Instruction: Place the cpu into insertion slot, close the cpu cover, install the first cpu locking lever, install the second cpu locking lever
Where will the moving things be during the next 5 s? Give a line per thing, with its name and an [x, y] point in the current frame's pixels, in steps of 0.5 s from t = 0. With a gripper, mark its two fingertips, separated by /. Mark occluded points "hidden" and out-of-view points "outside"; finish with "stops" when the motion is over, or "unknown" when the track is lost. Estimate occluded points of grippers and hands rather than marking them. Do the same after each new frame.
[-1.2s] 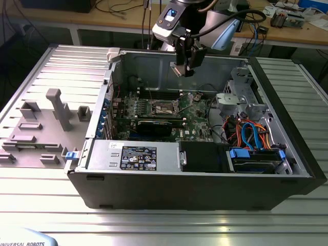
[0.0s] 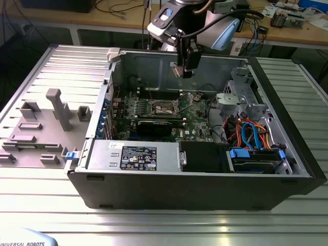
square silver CPU: [183, 71] [183, 71] [183, 71] [183, 71] [183, 71] [182, 72] [180, 73] [178, 74] stops
gripper: [186, 77]/[181, 67] [186, 77]/[181, 67] [186, 77]/[181, 67] [186, 77]/[181, 67] [185, 77]/[181, 68] [184, 79]/[181, 69] [180, 80]/[177, 70] stops

